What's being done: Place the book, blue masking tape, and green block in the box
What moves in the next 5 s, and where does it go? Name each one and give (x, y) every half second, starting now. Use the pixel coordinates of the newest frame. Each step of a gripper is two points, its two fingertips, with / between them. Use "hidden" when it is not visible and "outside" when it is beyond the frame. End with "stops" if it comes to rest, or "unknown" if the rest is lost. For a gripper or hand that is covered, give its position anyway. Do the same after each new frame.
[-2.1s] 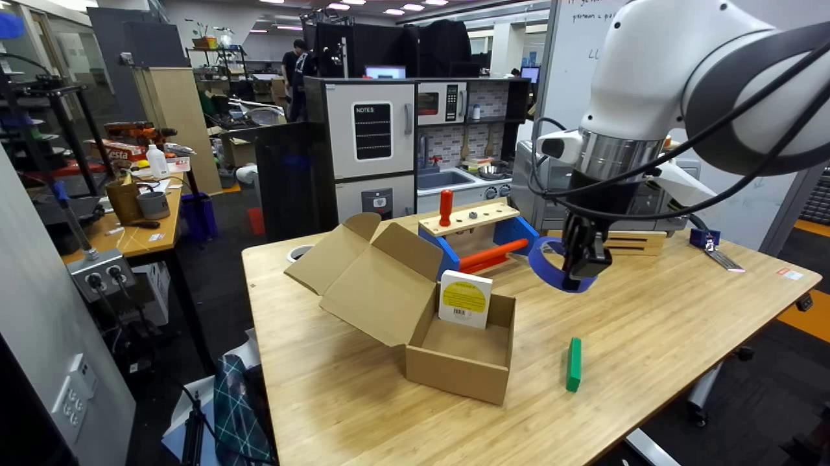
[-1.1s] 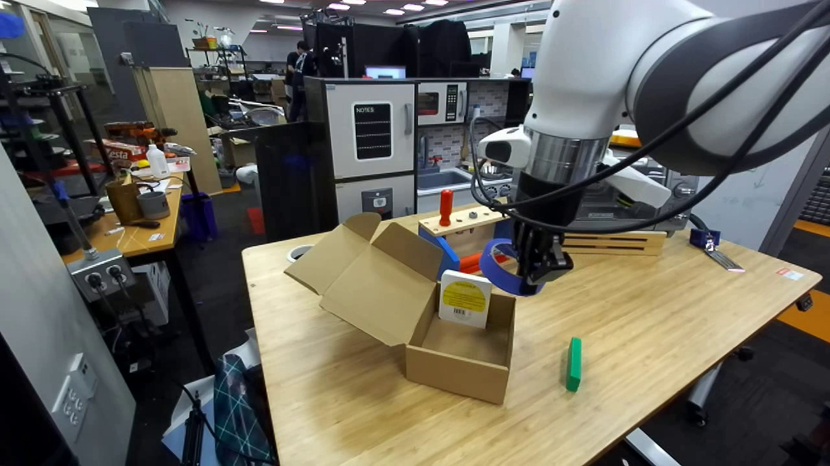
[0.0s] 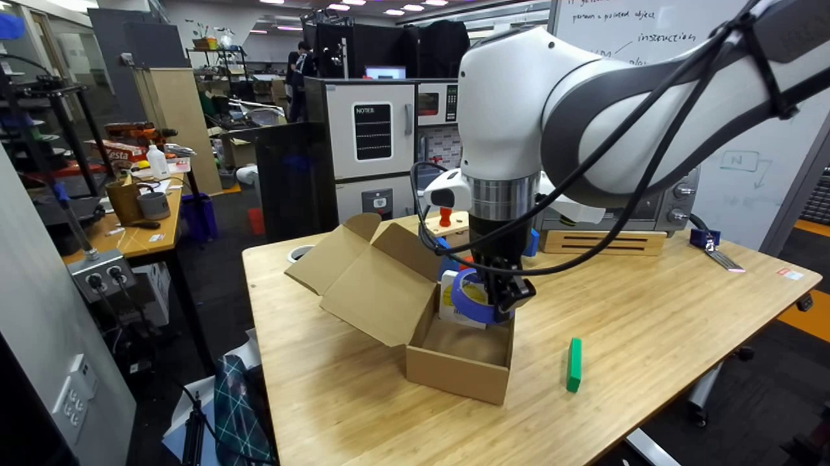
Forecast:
blue masking tape roll: (481, 295) (473, 307) (472, 320) (478, 329) (480, 335) (480, 340) stops
gripper: (494, 311)/(499, 317) (489, 325)/(494, 331) (484, 335)/(490, 341) (492, 345)/(497, 352) (489, 343)/(496, 352) (476, 322)/(497, 349) (497, 274)/(522, 306) (546, 264)/(565, 296) (573, 264)/(584, 294) (597, 266)/(599, 291) (579, 256)/(593, 282)

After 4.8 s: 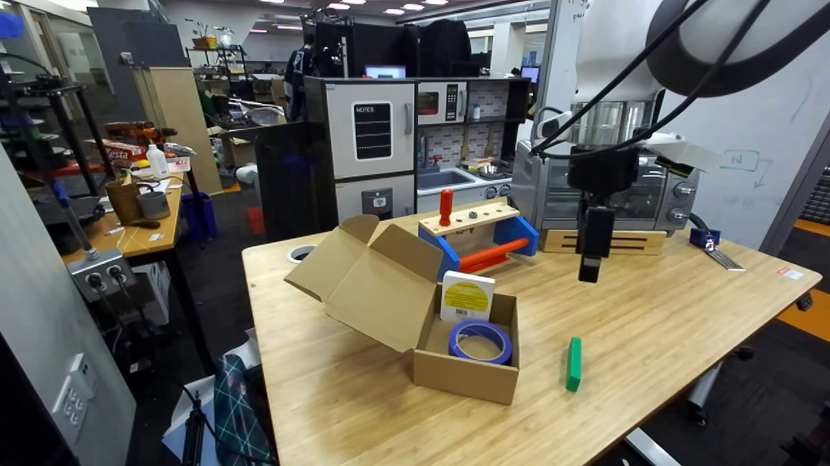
gripper: (582, 254)/(587, 279) (574, 261)/(600, 286) (562, 268)/(607, 293) (569, 283)/(633, 302) (569, 283)/(635, 300) (567, 301)/(638, 314) (571, 322)/(641, 333) (564, 343)/(633, 354) (549, 331)/(613, 344) (560, 340)/(625, 352) (561, 344)/(625, 356)

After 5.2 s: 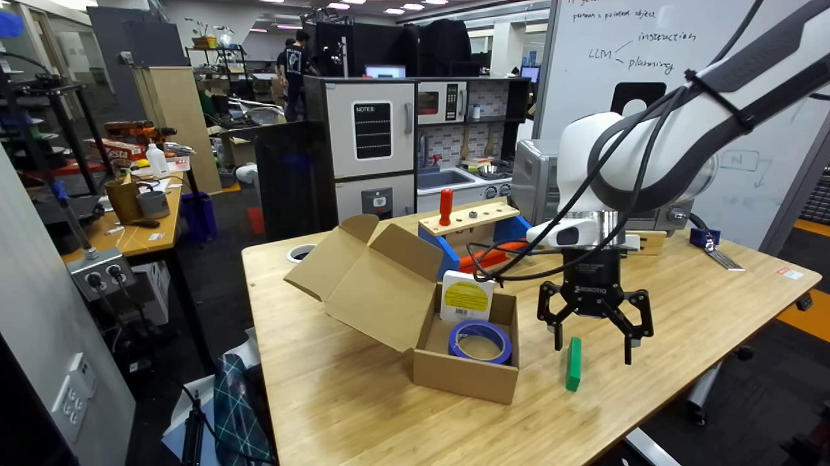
green block: (573, 364) (573, 364) (573, 364) (579, 366) (578, 368) (569, 333) (557, 306) (532, 298) (503, 299) (484, 302) (467, 306)
gripper: (561, 349)/(625, 361) (556, 361)/(617, 372) (555, 359)/(614, 370) (569, 369)/(600, 375) (575, 371)/(587, 374) (565, 349)/(576, 351) (551, 305)/(563, 308) (524, 300)/(537, 303) (499, 302)/(509, 305) (462, 297)/(472, 299) (453, 307)/(463, 309)

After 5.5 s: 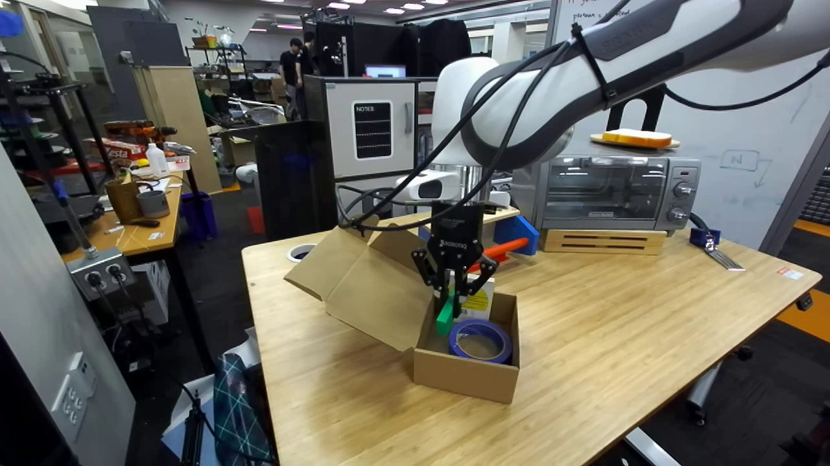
green block: (449, 309) (449, 313) (448, 314) (443, 312) (437, 308) (429, 300) (431, 299) (446, 310) (445, 317) (446, 327) (448, 330)
gripper: (444, 313)/(454, 315) (444, 316)/(454, 318) (445, 317)/(456, 319) (444, 318)/(454, 320) (431, 312)/(456, 315) (422, 301)/(473, 309) (426, 303)/(479, 310) (441, 313)/(494, 317) (443, 325)/(495, 328) stops

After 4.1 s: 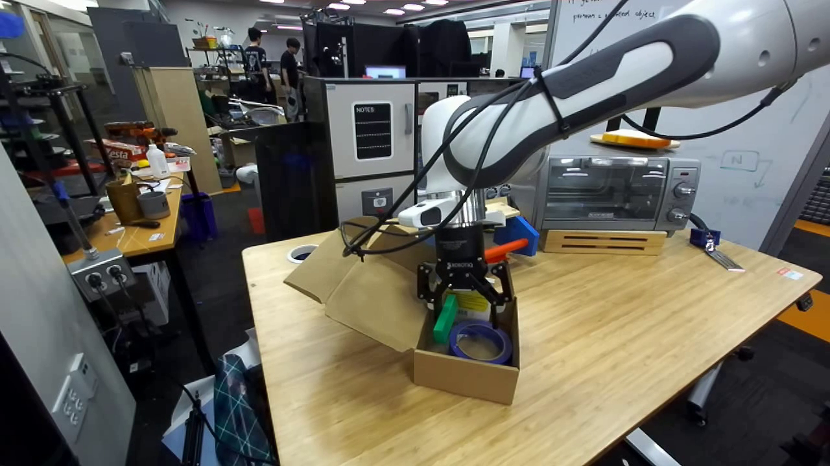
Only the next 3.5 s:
green block: (445, 318) (446, 328) (449, 330) (440, 341) stops
gripper: (441, 324)/(493, 327) (440, 326)/(492, 328) (444, 326)/(496, 329) (437, 309)/(489, 312) (448, 282)/(507, 287) (504, 281)/(579, 299) (633, 311)/(731, 346) (646, 309)/(747, 348)

